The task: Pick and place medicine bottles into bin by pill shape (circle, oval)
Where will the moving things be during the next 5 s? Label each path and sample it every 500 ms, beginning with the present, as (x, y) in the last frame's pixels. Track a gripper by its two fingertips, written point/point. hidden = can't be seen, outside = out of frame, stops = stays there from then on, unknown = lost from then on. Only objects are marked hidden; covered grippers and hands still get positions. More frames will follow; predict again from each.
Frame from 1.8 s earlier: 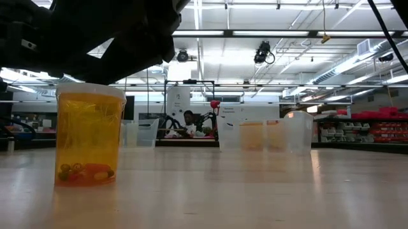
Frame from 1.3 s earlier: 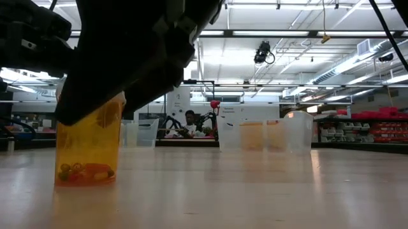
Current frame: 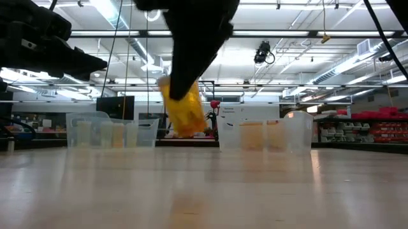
amber pill bottle with white cap: (182, 106) (209, 34) (230, 10) (242, 12) (253, 19) (259, 45) (268, 53) (277, 81) (281, 101) (282, 101) (284, 107)
robot's right gripper: (175, 98)/(180, 98) (202, 13)/(208, 20) outside outside (247, 17)/(253, 20) (253, 41)/(258, 41) (262, 50)/(267, 52) (269, 77)/(276, 79) (274, 95)/(280, 98) stops

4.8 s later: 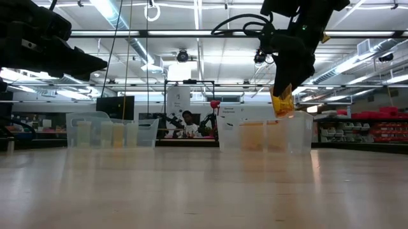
amber pill bottle with white cap: (282, 101) (287, 116) (288, 125) (288, 126) (289, 133) (290, 137) stops
robot's right gripper: (274, 96)/(280, 99) (274, 105)/(280, 108) (281, 122)/(287, 122) (279, 121)/(285, 123) (279, 121)/(285, 123) (277, 114)/(284, 117) (279, 51)/(282, 63) (292, 18)/(291, 31) (312, 37)/(310, 47) (318, 49)/(315, 57) (316, 54)/(313, 61)

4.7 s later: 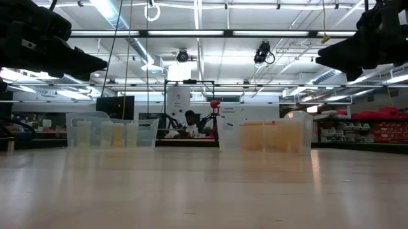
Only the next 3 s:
robot's right gripper: (317, 54)/(314, 61) (317, 53)/(313, 61) (315, 66)/(312, 66) stops

